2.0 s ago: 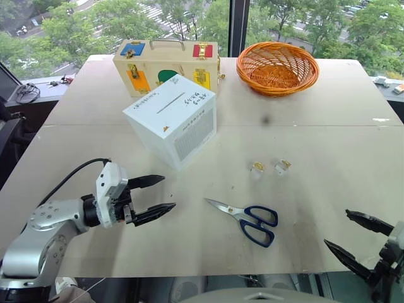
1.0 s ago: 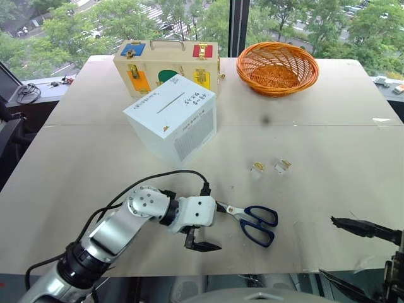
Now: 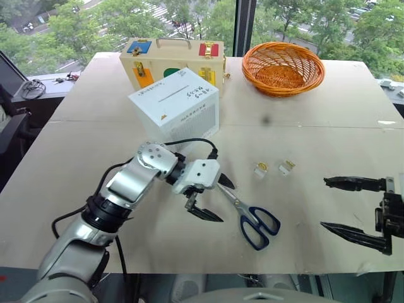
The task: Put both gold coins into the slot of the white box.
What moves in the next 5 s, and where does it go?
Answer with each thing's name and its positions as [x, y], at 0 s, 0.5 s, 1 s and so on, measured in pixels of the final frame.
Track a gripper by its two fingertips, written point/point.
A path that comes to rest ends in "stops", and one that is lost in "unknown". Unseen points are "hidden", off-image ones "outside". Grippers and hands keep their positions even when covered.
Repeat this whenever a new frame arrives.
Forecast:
blue-handled scissors: [251, 220] [250, 220] [181, 157] [96, 77] [82, 119] [98, 153] [100, 155] stops
left gripper: [235, 189]/[224, 222] [238, 206]/[231, 217] [174, 155]/[171, 160] [96, 88]/[95, 93] [80, 133]/[78, 136] [68, 147]/[89, 148] [157, 162]/[174, 179] [186, 170]/[197, 195] [186, 170]/[196, 198] [195, 167]/[203, 198] [197, 168]/[204, 199]
right gripper: [323, 180]/[320, 222] [329, 186]/[323, 231] [327, 168]/[321, 214] [326, 144]/[318, 192] [307, 139]/[299, 186] [299, 149]/[292, 195] [312, 160]/[295, 192] [329, 183]/[307, 210] [326, 172]/[303, 195] [296, 155]/[282, 167] [288, 158]/[282, 164]

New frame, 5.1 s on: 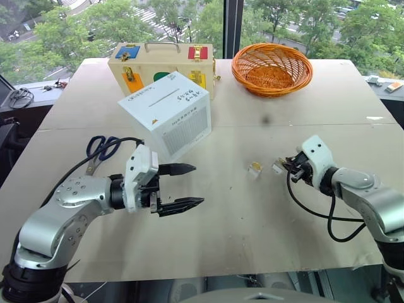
gold coin: [282, 162] [273, 160] [259, 160] [246, 160] [222, 131] [192, 96] [157, 71] [161, 89] [164, 91] [166, 93] hidden
left gripper: [197, 168]/[205, 199] [211, 164]/[216, 189] [228, 159]/[231, 178] [245, 153]/[246, 166] [222, 128]/[223, 137] [193, 96]/[194, 101] [157, 73]/[158, 76] [162, 91]/[163, 94] [164, 94]/[166, 96] [166, 94]/[168, 96] [180, 91]/[184, 102]
right gripper: [286, 158]/[282, 163] [275, 158]/[273, 163] [262, 158]/[260, 163] [250, 158]/[247, 163] [260, 144]/[253, 160] [274, 128]/[260, 157] [283, 112]/[263, 150] [281, 111]/[261, 148] [281, 116]/[261, 152] [280, 117]/[260, 153] [274, 130]/[256, 159]

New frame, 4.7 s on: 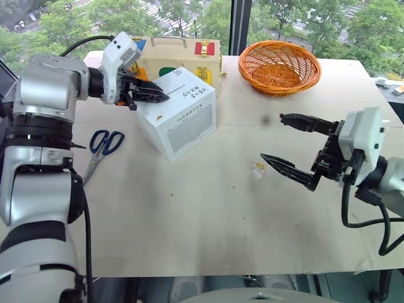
gold coin: [258, 166] hidden [258, 166] [257, 165] [257, 163] [254, 156] [245, 150] [239, 147] [240, 147] [241, 141] [233, 125]
left gripper: [163, 90]/[170, 98] [191, 92]/[194, 105] [210, 163]/[214, 179] [208, 162]/[213, 177] [207, 161]/[211, 176] [214, 158]/[218, 170] [229, 152]/[232, 159] [239, 148]/[241, 153] [240, 147]/[242, 152] [239, 142]/[241, 147] [230, 128]/[232, 132]
right gripper: [280, 116]/[260, 153] [271, 140]/[252, 163] [264, 156]/[255, 169] [260, 157]/[254, 167] [256, 159]/[253, 164] [252, 153]/[251, 157] [244, 145]/[243, 150] [239, 140]/[239, 146] [240, 138]/[240, 144] [244, 134]/[240, 147] [258, 129]/[248, 151]

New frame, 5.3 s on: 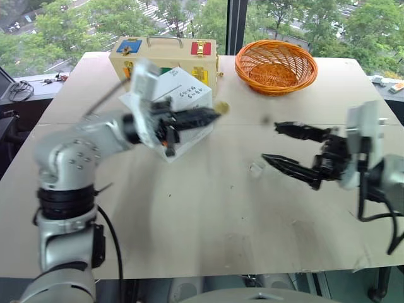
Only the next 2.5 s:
gold coin: [221, 108] [169, 90] [160, 88] [163, 91] [163, 91] hidden
left gripper: [219, 112]/[221, 115] [169, 92]/[170, 94] [159, 91]/[160, 93] [162, 94]/[164, 96] [170, 82]/[174, 88] [182, 64]/[189, 75]
right gripper: [274, 125]/[261, 155] [291, 109]/[273, 148] [297, 100]/[276, 142] [297, 100]/[276, 142] [298, 106]/[276, 145] [298, 113]/[277, 148]

